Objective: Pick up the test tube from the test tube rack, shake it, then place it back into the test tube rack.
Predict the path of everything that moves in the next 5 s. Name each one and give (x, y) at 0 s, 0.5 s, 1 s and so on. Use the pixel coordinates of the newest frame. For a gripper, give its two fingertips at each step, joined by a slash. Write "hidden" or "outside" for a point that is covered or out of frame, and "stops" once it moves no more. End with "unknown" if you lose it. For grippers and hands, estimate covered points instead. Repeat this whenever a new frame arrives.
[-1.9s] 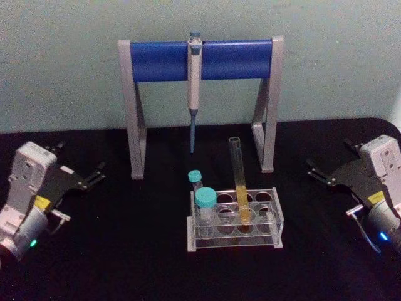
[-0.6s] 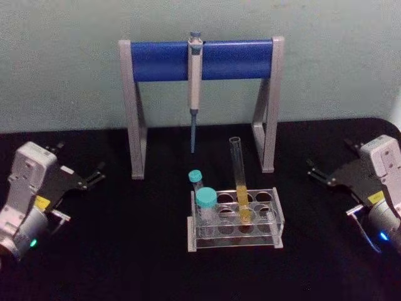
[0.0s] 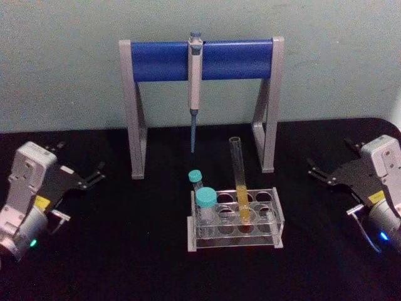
robot's right gripper: (312, 160)/(348, 140) (305, 152)/(341, 133) (274, 157)/(307, 134) (243, 173)/(272, 147) (231, 167)/(258, 144) (226, 165)/(253, 143) (222, 167)/(249, 145) (223, 167)/(250, 144) (226, 164)/(246, 147) (233, 158)/(240, 152) (233, 158)/(240, 152)

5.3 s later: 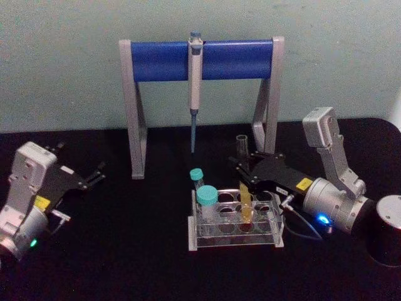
glass test tube with yellow liquid: (244, 180) (246, 172) (248, 157) (246, 150) (244, 142) (244, 136) (253, 134) (262, 132) (263, 136) (259, 145) (272, 141)
robot's right gripper: (233, 158)/(240, 152) (234, 155)/(240, 150) (240, 132)/(247, 126) (250, 110)/(259, 104) (245, 109)/(253, 103) (235, 120)/(242, 112) (253, 141)/(258, 132) (273, 114)/(281, 107) (248, 114)/(255, 108) (250, 126)/(257, 119) (266, 118)/(274, 111)

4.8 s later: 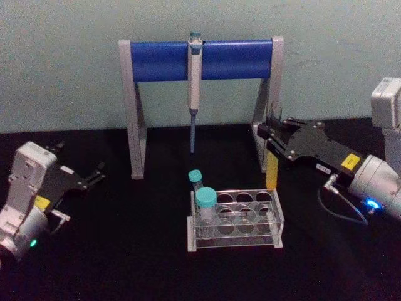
glass test tube with yellow liquid: (273, 146) (269, 133) (251, 140) (264, 153) (272, 139) (258, 137) (256, 147) (254, 152) (250, 157) (246, 163) (245, 167)
robot's right gripper: (264, 125)/(271, 117) (262, 110)/(271, 104) (240, 117)/(247, 110) (251, 137)/(258, 129) (264, 118)/(271, 111) (249, 113)/(256, 107) (246, 128)/(253, 121) (245, 129)/(251, 122) (240, 136)/(246, 129) (237, 142)/(243, 135) (236, 146)/(242, 140)

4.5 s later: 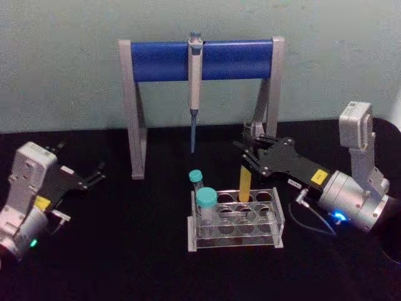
glass test tube with yellow liquid: (246, 163) (245, 167) (244, 172) (244, 176) (242, 181) (242, 182) stops
robot's right gripper: (237, 142)/(243, 135) (236, 146)/(242, 140) (235, 152)/(241, 145) (234, 156)/(240, 149) (232, 162)/(237, 155) (231, 163)/(237, 157) (231, 163)/(237, 157) (229, 165)/(239, 154) (223, 171)/(244, 148) (223, 169)/(248, 143) (251, 123)/(286, 102)

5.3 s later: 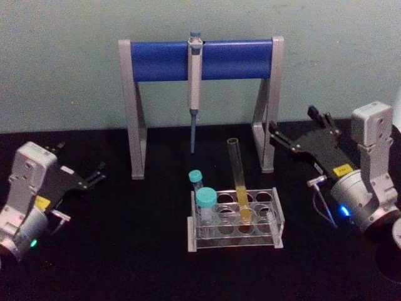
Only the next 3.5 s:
robot's right gripper: (274, 123)/(312, 108) (281, 153)/(318, 142) stops

